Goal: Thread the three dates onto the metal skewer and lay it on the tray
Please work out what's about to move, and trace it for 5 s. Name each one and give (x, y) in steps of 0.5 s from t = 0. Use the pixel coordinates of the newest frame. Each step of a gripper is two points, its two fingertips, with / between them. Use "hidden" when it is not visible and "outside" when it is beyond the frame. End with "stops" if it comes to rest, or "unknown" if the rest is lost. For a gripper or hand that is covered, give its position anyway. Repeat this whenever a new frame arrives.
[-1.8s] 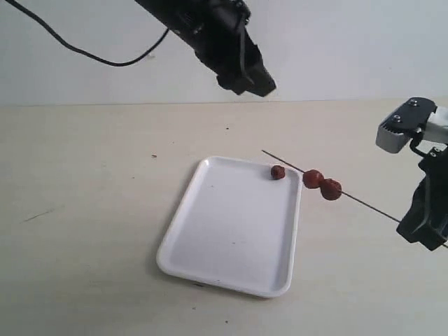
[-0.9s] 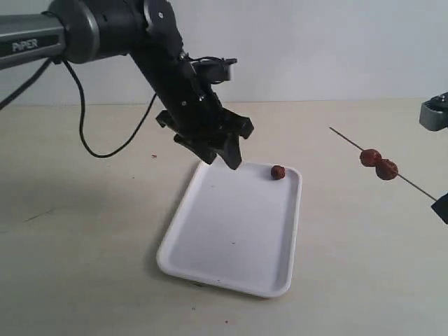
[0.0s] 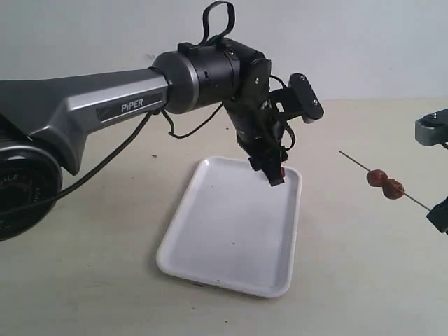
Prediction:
left gripper: (260, 169)/(277, 185) (270, 152)/(294, 157) (270, 163)/(299, 161) (262, 170)/(291, 165) (260, 172)/(288, 167) (257, 176)/(286, 170) (257, 176)/(285, 170) (246, 176)/(273, 169) (234, 169)/(260, 164) (271, 157)/(288, 150) (285, 176)/(304, 181)
right gripper: (428, 216)/(432, 210) (424, 212)/(429, 205) stops

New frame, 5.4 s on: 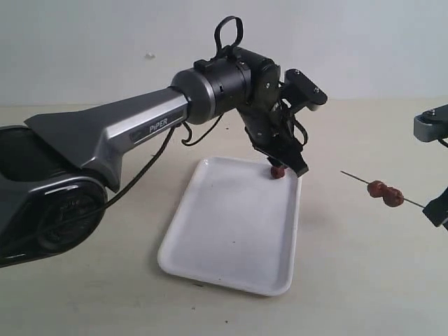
round red date: (377, 189) (387, 197) (393, 195) (401, 201) (405, 193) (406, 183) (405, 179) stops
large red date: (393, 197) (403, 204) (409, 202) (416, 208) (420, 200) (421, 189) (421, 186) stops
thin metal skewer: (404, 199) (413, 206) (419, 203) (427, 209) (431, 201) (432, 190) (432, 186) stops
left gripper: (279, 167)/(301, 175) (276, 170)/(298, 183) (276, 172)/(298, 185) (276, 172)/(298, 185) (295, 188)/(319, 198) (303, 197)/(330, 205) (250, 165)/(281, 177) (268, 156)/(302, 151) (271, 162)/(304, 153) (279, 154)/(311, 141) (259, 149)/(290, 140)
right gripper: (423, 212)/(427, 207) (427, 213)/(430, 208) (424, 206)/(428, 200) (429, 212)/(433, 206) (433, 204)/(436, 199) (435, 194)/(438, 189) (434, 189)/(438, 184) stops

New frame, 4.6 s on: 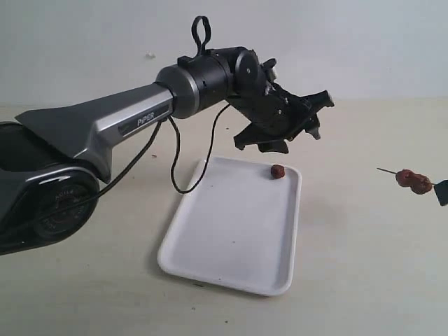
small dark red date: (278, 171) (270, 172) (262, 173) stops
round red date: (405, 178) (405, 177) (405, 176) (404, 182) (404, 193) (405, 190) stops
large red date: (421, 184) (420, 183) (420, 182) (419, 189) (418, 200) stops
thin metal skewer: (432, 184) (432, 183) (431, 182) (430, 189) (429, 200) stops
left gripper: (286, 153)/(318, 139) (253, 148)/(283, 140) (219, 144)/(248, 141) (225, 160)/(258, 159) (243, 181)/(276, 183) (237, 175)/(271, 174) (234, 157)/(267, 155) (250, 159)/(282, 150) (234, 153)/(265, 145) (249, 174)/(280, 169) (237, 173)/(267, 171)
right gripper: (434, 188)/(438, 183) (434, 187)/(437, 182) (433, 186)/(437, 181) (433, 194)/(436, 189) (431, 207)/(435, 202) (433, 205)/(437, 200) stops

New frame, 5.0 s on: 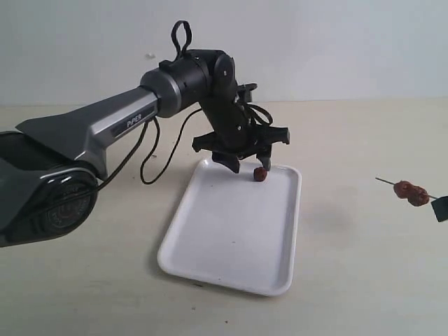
small dark red date: (260, 174) (260, 174) (263, 174) (272, 175) (279, 179) (275, 184) (275, 184) (275, 184) (275, 184) (274, 176) (273, 169)
left gripper: (237, 173)/(267, 171) (236, 176)/(266, 175) (240, 172)/(269, 175) (241, 169)/(272, 172) (246, 164)/(278, 169) (253, 169)/(285, 177) (253, 176)/(287, 186) (253, 181)/(287, 190) (253, 183)/(286, 192) (257, 176)/(283, 183) (261, 169)/(281, 175)

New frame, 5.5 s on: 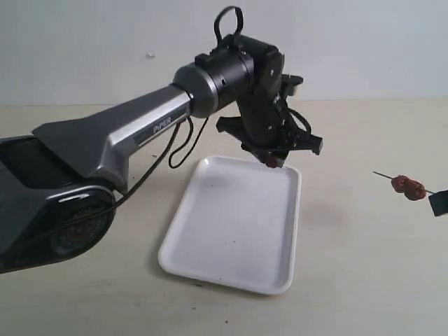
small dark red date: (272, 161) (286, 80) (295, 28) (295, 15) (295, 3) (314, 44) (333, 86) (277, 107) (223, 102) (202, 90) (207, 81)
round red date: (401, 184) (393, 164) (384, 154) (375, 160) (367, 167) (367, 168) (367, 169) (343, 164) (305, 147) (307, 132) (298, 137)
large red date: (414, 190) (407, 171) (398, 162) (391, 167) (384, 173) (384, 174) (384, 175) (360, 171) (323, 155) (326, 144) (318, 153)
thin metal skewer: (426, 190) (419, 172) (412, 164) (407, 169) (402, 174) (402, 175) (402, 176) (379, 172) (344, 158) (349, 153) (343, 165)
left gripper: (265, 162)/(279, 166) (283, 88)/(293, 75) (294, 40)/(300, 17) (295, 28)/(300, 9) (295, 15)/(300, 0) (311, 54)/(325, 39) (327, 93)/(349, 78) (271, 115)/(294, 98) (218, 112)/(235, 91) (198, 102)/(212, 79) (204, 93)/(217, 69)
right gripper: (429, 198)/(433, 193) (433, 185)/(438, 180) (437, 180)/(441, 175) (439, 187)/(444, 181) (442, 193)/(447, 188) (442, 194)/(447, 189) (442, 195)/(447, 190) (423, 193)/(427, 187) (391, 185)/(396, 177) (397, 193)/(403, 185) (398, 213)/(405, 206)

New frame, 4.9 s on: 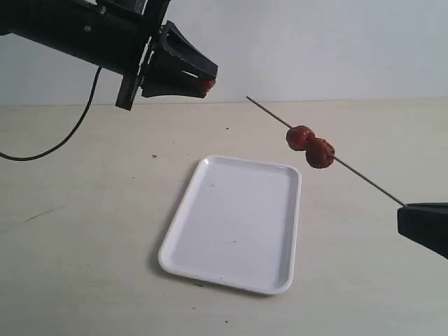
small dark red date: (206, 83) (209, 76) (210, 74) (212, 70) (213, 66) (212, 62) (212, 56) (213, 49) (227, 55) stops
round red date: (300, 138) (289, 136) (289, 131) (277, 128) (274, 115) (264, 105) (250, 87) (245, 74) (241, 66) (237, 65) (237, 65)
large red date: (320, 153) (309, 151) (310, 146) (297, 142) (294, 129) (282, 121) (268, 101) (265, 85) (260, 78) stops
thin metal skewer: (345, 165) (336, 163) (336, 158) (324, 155) (321, 142) (308, 135) (295, 113) (293, 97) (287, 89) stops
left gripper: (203, 94)/(216, 70) (206, 88)/(219, 63) (208, 86)/(220, 60) (210, 83)/(221, 56) (211, 79)/(222, 53) (211, 75)/(222, 49) (213, 70)/(222, 43) (214, 64)/(223, 36) (228, 69)/(238, 40) stops
right gripper: (399, 213)/(406, 206) (392, 212)/(399, 205) (392, 208)/(399, 200) (375, 199)/(382, 191) (371, 185)/(378, 177) (355, 178)/(361, 171) (340, 153)/(346, 145) (338, 132)/(343, 125) (331, 123)/(336, 115) (327, 120)/(333, 113) (327, 120)/(333, 113)

